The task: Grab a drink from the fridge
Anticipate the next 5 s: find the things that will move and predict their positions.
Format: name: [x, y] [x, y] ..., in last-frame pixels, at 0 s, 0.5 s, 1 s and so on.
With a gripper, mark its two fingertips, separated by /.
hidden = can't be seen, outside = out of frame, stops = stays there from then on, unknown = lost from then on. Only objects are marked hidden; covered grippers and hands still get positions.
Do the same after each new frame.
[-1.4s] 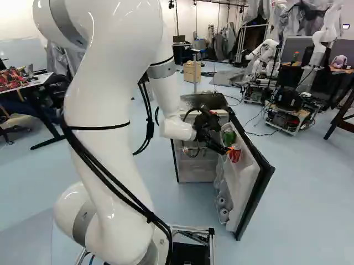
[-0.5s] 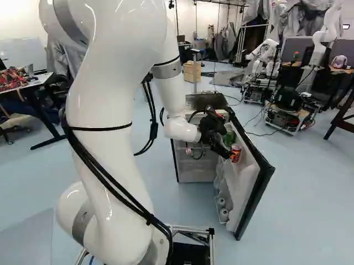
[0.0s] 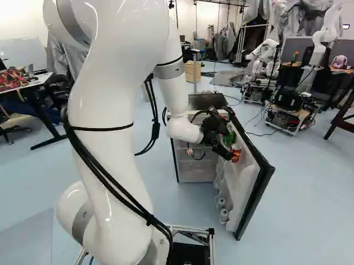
red soda can: [235, 153] [235, 153] [235, 153] [235, 153] [235, 153] [235, 153] [235, 153] [234, 153] [231, 152] [226, 148] [221, 142]
black mini fridge door: [242, 174] [242, 174] [242, 174] [242, 174] [242, 174] [242, 174] [242, 174] [240, 175] [237, 175] stops
black two-finger gripper: [236, 157]/[225, 136] [237, 157]/[225, 137] [238, 156]/[226, 137] [241, 157]/[228, 138] [243, 158]/[231, 140] [243, 157]/[232, 142] [242, 155]/[234, 145] [240, 154]/[233, 144] [236, 152]/[229, 143] [232, 147]/[225, 139] [226, 141]/[219, 134]

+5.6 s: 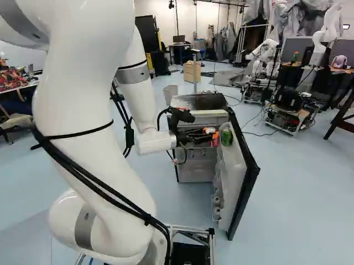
red soda can: [212, 137] [205, 136] [199, 136] [196, 132] [192, 129] [186, 126] [179, 122] [174, 117] [171, 112] [172, 107] [174, 107]
black two-finger gripper: [217, 136]/[210, 130] [211, 135]/[203, 129] [205, 133]/[196, 128] [201, 129]/[192, 124] [198, 127]/[188, 122] [192, 124]/[182, 120] [185, 119]/[175, 115] [179, 114]/[169, 111] [176, 108]/[166, 106] [178, 103]/[167, 101] [180, 102]/[169, 101]

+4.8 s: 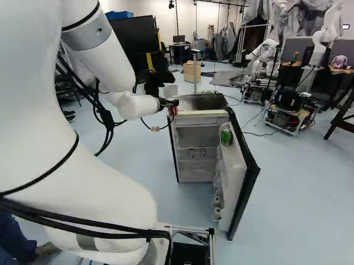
red soda can: [173, 107] [175, 107] [177, 105] [179, 104] [181, 104] stops
black two-finger gripper: [179, 103]/[168, 101] [181, 102]/[170, 100] [183, 100]/[172, 99] [184, 99]/[174, 97] [186, 98]/[176, 97] [187, 98]/[177, 97] [188, 98]/[178, 97] [189, 98]/[178, 97] [193, 98]/[174, 96] [197, 99]/[175, 96] [201, 101]/[177, 98]

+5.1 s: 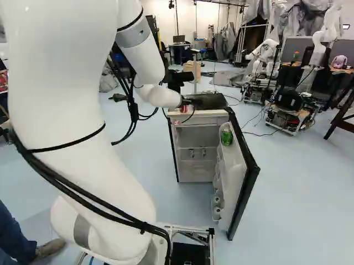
black two-finger gripper: [201, 102]/[178, 98] [210, 100]/[184, 96] [218, 103]/[192, 97] [226, 106]/[199, 98] [235, 112]/[208, 100] [244, 118]/[217, 104] [252, 126]/[224, 108] [258, 134]/[231, 113] [265, 141]/[239, 117] [272, 148]/[246, 121] [271, 155]/[247, 125]

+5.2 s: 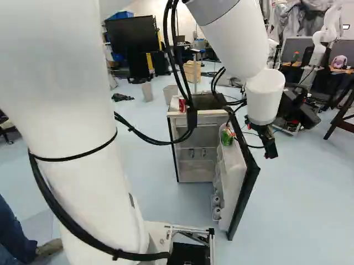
black mini fridge door: [235, 175] [235, 175] [235, 175] [235, 175] [231, 175] [226, 175] [222, 174] [217, 172] [213, 170] [210, 168] [208, 166]
black two-finger gripper: [270, 158]/[247, 127] [268, 163]/[246, 132] [266, 167]/[246, 136] [265, 168]/[244, 137] [260, 168]/[241, 137] [256, 167]/[238, 137] [252, 167]/[233, 137] [247, 166]/[228, 137] [241, 164]/[221, 137] [235, 162]/[215, 135] [229, 159]/[209, 134]

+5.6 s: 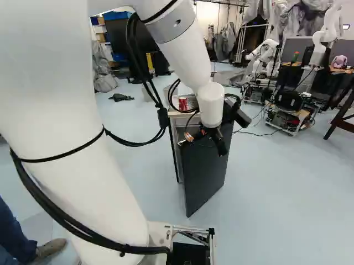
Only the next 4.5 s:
black mini fridge door: [205, 164] [204, 162] [203, 160] [202, 159] stops
black two-finger gripper: [222, 156]/[201, 132] [221, 156]/[202, 133] [221, 156]/[202, 134] [222, 158]/[202, 137] [227, 163]/[202, 146] [229, 163]/[201, 150] [225, 156]/[197, 152] [220, 146]/[192, 149] [215, 141]/[189, 147] [212, 139]/[186, 145]

